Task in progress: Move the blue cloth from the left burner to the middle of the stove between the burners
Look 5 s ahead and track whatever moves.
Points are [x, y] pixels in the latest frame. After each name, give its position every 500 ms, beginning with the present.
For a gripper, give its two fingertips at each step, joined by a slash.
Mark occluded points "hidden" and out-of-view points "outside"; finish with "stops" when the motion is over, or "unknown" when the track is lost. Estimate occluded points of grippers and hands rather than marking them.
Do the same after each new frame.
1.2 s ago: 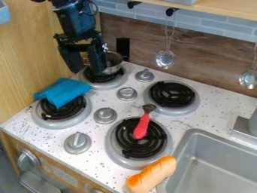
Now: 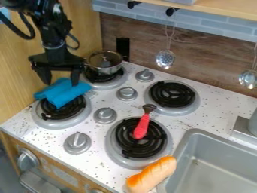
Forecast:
blue cloth: [63, 92] [63, 92] [63, 92] [63, 92] [62, 93] [65, 93] [81, 93] [97, 94] [112, 94] [116, 94] [117, 95]
robot gripper: [48, 85]/[75, 86] [52, 87]/[78, 88] [56, 89]/[81, 90] [58, 93]/[82, 95] [64, 94]/[80, 95] [73, 94]/[81, 95] [89, 94]/[96, 95] [104, 95]/[111, 96] [120, 95]/[126, 96] [123, 95]/[130, 97] [124, 96]/[131, 98]

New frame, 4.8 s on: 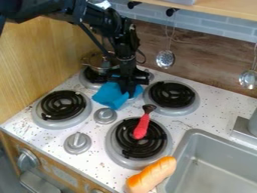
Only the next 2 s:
blue cloth: [117, 94] [115, 98] [108, 105] [101, 113] [97, 117]
robot gripper: [125, 95]/[131, 97] [122, 99]/[128, 101] [114, 106]/[120, 108] [105, 113]/[112, 115] [100, 117]/[107, 119]

